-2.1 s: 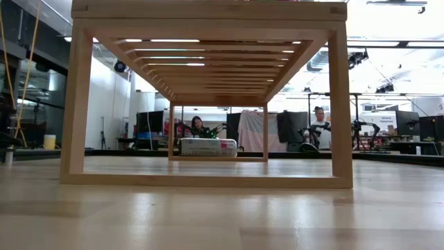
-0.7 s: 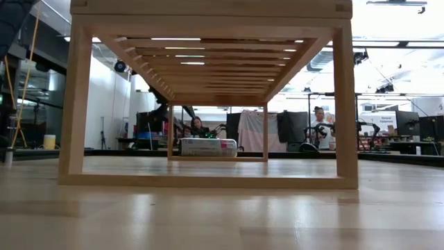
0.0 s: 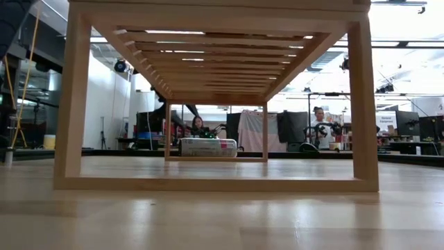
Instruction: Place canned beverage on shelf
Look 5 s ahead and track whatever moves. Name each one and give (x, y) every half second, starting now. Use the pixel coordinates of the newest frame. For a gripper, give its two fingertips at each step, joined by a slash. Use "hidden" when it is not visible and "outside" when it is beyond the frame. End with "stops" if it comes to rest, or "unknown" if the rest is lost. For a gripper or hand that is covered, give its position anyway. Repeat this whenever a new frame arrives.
silver can with pink stripe: (208, 148) (208, 148) (210, 148) (210, 148) (206, 148) (190, 148) (176, 148) (165, 148) stops
slatted wooden shelf: (216, 93) (216, 93) (219, 94) (224, 95) stops
black robot gripper: (199, 121)/(187, 130) (198, 130)/(184, 139) (201, 135)/(183, 141) (200, 139)/(182, 143) (196, 144)/(178, 144) (180, 147)/(166, 145) (167, 148)/(156, 145) (154, 149)/(148, 145) (152, 150)/(148, 146) (151, 151)/(147, 146) (149, 153)/(148, 149)

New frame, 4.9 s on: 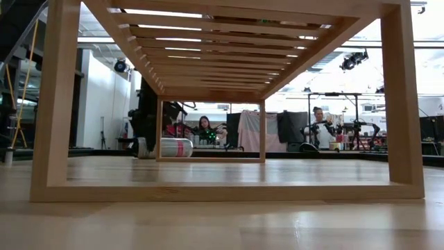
silver can with pink stripe: (165, 148) (169, 148) (168, 136) (160, 100) hidden hidden hidden hidden hidden hidden hidden
black robot gripper: (151, 152)/(147, 147) (142, 159)/(150, 154) (141, 148)/(146, 144) (137, 114)/(133, 111) outside outside outside outside outside outside outside

